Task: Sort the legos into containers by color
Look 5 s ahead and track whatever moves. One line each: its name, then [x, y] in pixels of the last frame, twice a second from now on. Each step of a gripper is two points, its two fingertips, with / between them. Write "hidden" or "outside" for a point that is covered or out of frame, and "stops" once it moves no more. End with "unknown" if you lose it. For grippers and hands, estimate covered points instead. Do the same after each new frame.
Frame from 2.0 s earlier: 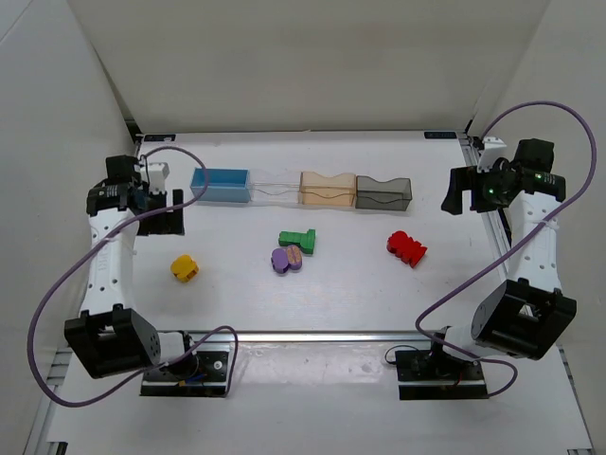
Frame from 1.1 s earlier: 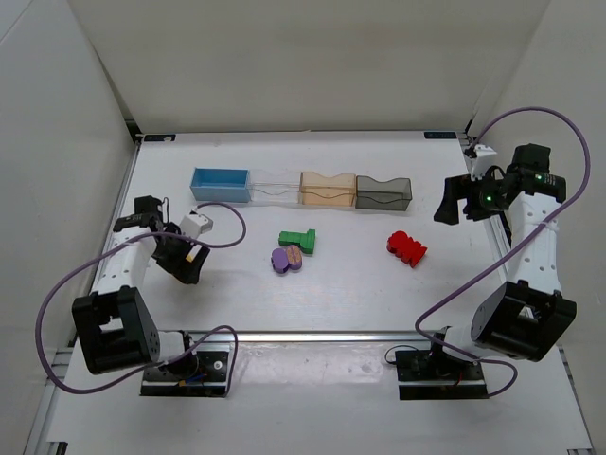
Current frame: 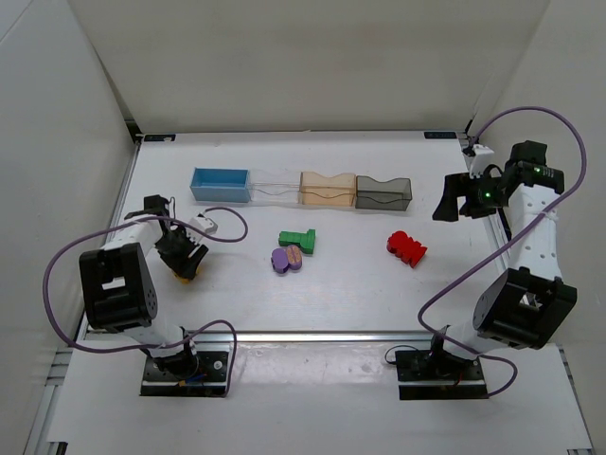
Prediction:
yellow rounded lego brick: [183, 268] [214, 213] [241, 191] [260, 183] [265, 182] [267, 181] [268, 180] [269, 180] [300, 174] [303, 191] [292, 195]
flat yellow lego piece: [187, 272] [219, 214] [247, 191] [267, 182] [272, 181] [274, 180] [276, 179] [276, 179] [306, 175] [309, 189] [299, 196]
robot's left gripper: [179, 263]/[193, 277] [204, 203]/[219, 214] [243, 190]/[256, 201] [249, 176]/[266, 192] [257, 175]/[273, 192] [261, 173]/[277, 190] [264, 173]/[280, 190] [262, 174]/[282, 192] [257, 182]/[276, 203] [270, 192]/[275, 195] [276, 180]/[278, 186]
robot's right gripper: [433, 216]/[458, 212] [381, 199]/[398, 199] [322, 176]/[336, 174] [293, 177]/[308, 175] [278, 177]/[292, 175] [269, 181]/[283, 177] [270, 183]/[276, 182] [272, 186]/[277, 185] [308, 174]/[312, 173] [315, 191]/[314, 186] [304, 195]/[302, 192]

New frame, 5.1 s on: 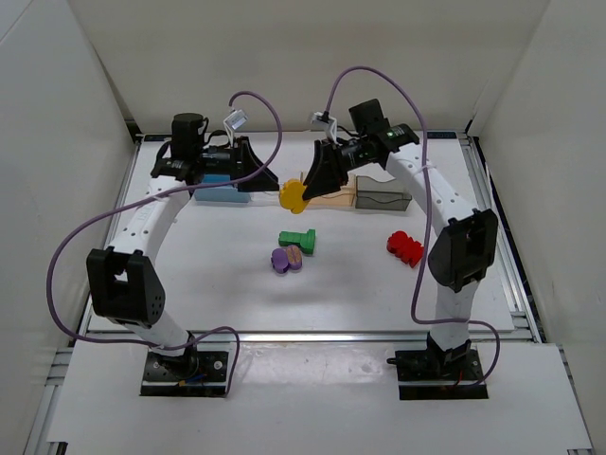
yellow rounded lego brick: [290, 195] [288, 193] [283, 183] [275, 165] [255, 158] [221, 170] [217, 176] [215, 179] [215, 179] [225, 184] [225, 184]
flat yellow lego piece: [297, 197] [295, 195] [301, 198] [316, 207] [323, 200] [306, 169] [290, 159] [281, 154] [279, 154] [276, 154] [253, 162]
robot's left gripper: [279, 180]/[280, 186] [288, 185]/[288, 193] [287, 189]/[288, 192] [261, 158]/[264, 161] [246, 152]/[256, 154] [208, 174]/[220, 174] [207, 181]/[218, 181] [211, 174]/[221, 174] [211, 176]/[221, 176] [204, 175]/[227, 175] [153, 123]/[183, 118]
robot's right gripper: [301, 196]/[299, 193] [297, 192]/[295, 190] [296, 193]/[293, 190] [311, 216]/[309, 212] [327, 200]/[329, 196] [301, 153]/[307, 150] [281, 149]/[288, 146] [281, 148]/[288, 145] [280, 148]/[287, 146] [280, 149]/[286, 146] [252, 158]/[258, 155]

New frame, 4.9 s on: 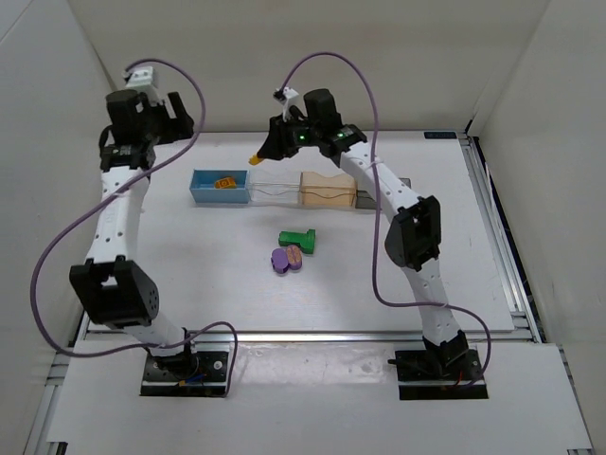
flat yellow lego piece: [257, 159] [233, 176] [232, 174] [231, 180] [232, 187] stops
robot's left gripper: [163, 125]/[192, 121] [145, 153]/[179, 150] [142, 156]/[176, 154] [143, 157]/[178, 156] [154, 157]/[186, 158] [219, 205]/[240, 219] [264, 243]/[271, 269] [273, 244]/[279, 270] [278, 246]/[285, 271] [279, 250]/[285, 272] [281, 251]/[286, 270]
robot's right gripper: [258, 155]/[264, 151] [235, 173]/[241, 169] [234, 171]/[240, 166] [230, 175]/[238, 169] [230, 176]/[239, 166] [326, 117]/[342, 97] [384, 171]/[401, 160] [396, 168]/[416, 156] [407, 170]/[427, 160] [408, 172]/[429, 162] [406, 178]/[426, 170]

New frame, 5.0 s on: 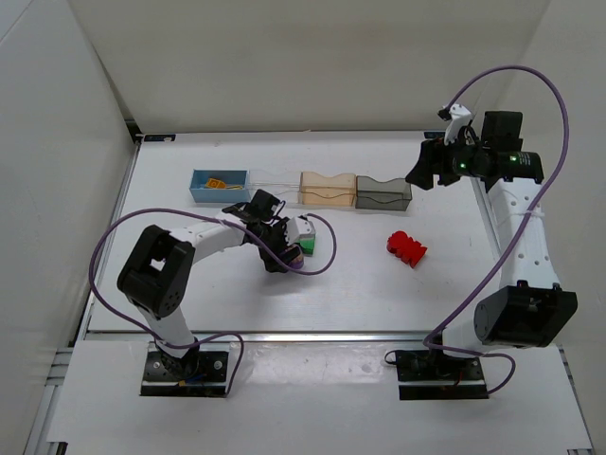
plain purple rounded lego brick: [283, 259] hidden hidden hidden hidden hidden hidden hidden [269, 180] [269, 182] [277, 184]
thin purple lego piece with orange print: [295, 257] [299, 235] [307, 218] [308, 208] [315, 198] [327, 186] [340, 181] [351, 179] [358, 177] [355, 177] [338, 176]
purple lego brick with orange print: [295, 260] [300, 237] [309, 220] [310, 210] [317, 200] [330, 188] [343, 182] [355, 179] [362, 178] [359, 178] [342, 177]
robot's left gripper: [281, 251]/[286, 270] [282, 227]/[289, 250] [289, 209]/[299, 234] [290, 201]/[300, 226] [290, 198]/[300, 223] [285, 202]/[296, 227] [273, 185]/[289, 205] [266, 177]/[286, 182] [259, 176]/[279, 178] [257, 178]/[277, 181] [258, 162]/[283, 166]
robot's right gripper: [406, 178]/[426, 170] [367, 186]/[381, 185] [318, 189]/[326, 189] [309, 202]/[313, 200] [305, 204]/[307, 203] [322, 192]/[323, 191] [339, 183]/[341, 182] [354, 179]/[357, 177] [359, 178]/[362, 177] [359, 178]/[362, 177] [351, 181]/[354, 179]

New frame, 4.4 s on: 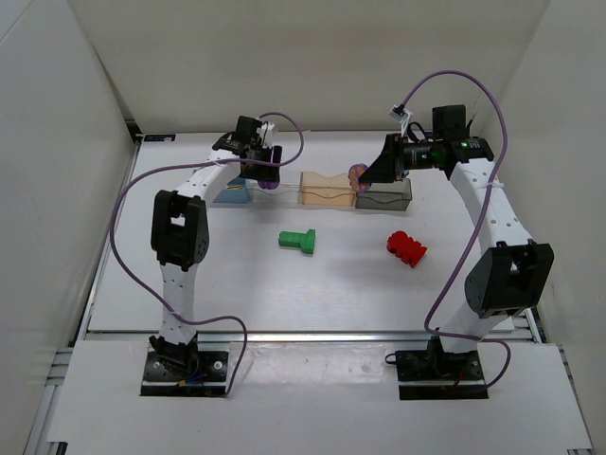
plain purple rounded lego brick: [268, 182] [276, 184] [284, 186] stops
thin purple lego piece with orange print: [358, 177] [341, 176] [324, 175] [302, 178] [296, 175] [290, 177] [288, 180] [274, 199] hidden hidden [264, 181]
purple lego brick with orange print: [362, 178] [345, 177] [328, 176] [306, 179] [300, 176] [294, 178] [301, 176] [351, 159] [374, 160] stops
robot's left gripper: [258, 178]/[278, 181] [257, 168]/[282, 172] [271, 151]/[282, 161] [281, 177]/[279, 176] [289, 180]/[286, 181] [290, 177]/[287, 179] [289, 179]/[289, 180] [270, 197]/[274, 199] [254, 166]/[266, 167] [254, 172]/[266, 172] [254, 177]/[271, 179]
robot's right gripper: [359, 178]/[362, 177] [354, 181]/[357, 179] [332, 177]/[334, 175] [304, 178]/[303, 178] [298, 175]/[297, 174] [291, 177]/[290, 177] [292, 177]/[291, 176] [349, 156]/[349, 156] [369, 160]/[376, 158] [371, 163]/[379, 162] [371, 163]/[379, 162]

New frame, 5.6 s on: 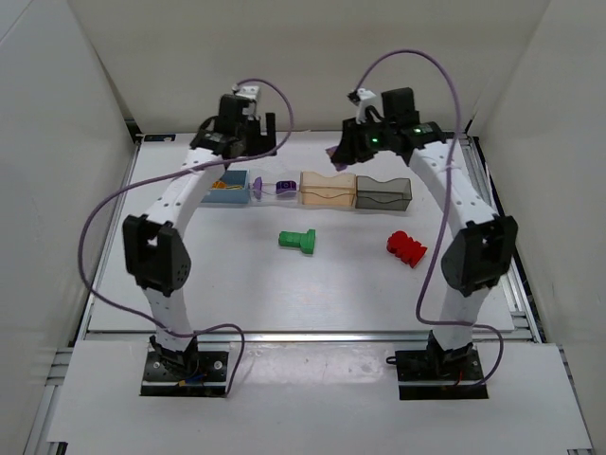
purple lego brick with orange print: [336, 158] [272, 167] [271, 180] [270, 188] [268, 191] [271, 191] [271, 191] [271, 191] [271, 191] [271, 191] hidden
robot's left gripper: [243, 146]/[273, 146] [178, 137]/[210, 133] [170, 161]/[200, 154] [170, 162]/[200, 155] [171, 163]/[201, 155] [215, 192]/[236, 200] [258, 226]/[266, 247] [277, 221]/[279, 244] [285, 217]/[284, 240] [286, 228]/[283, 249] [289, 236]/[288, 247]
robot's right gripper: [331, 160]/[339, 157] [267, 170]/[274, 167] [267, 181]/[273, 177] [266, 184]/[273, 179] [263, 181]/[276, 172] [279, 163]/[290, 150] [362, 203]/[369, 190] [375, 217]/[384, 203] [379, 217]/[390, 203] stops

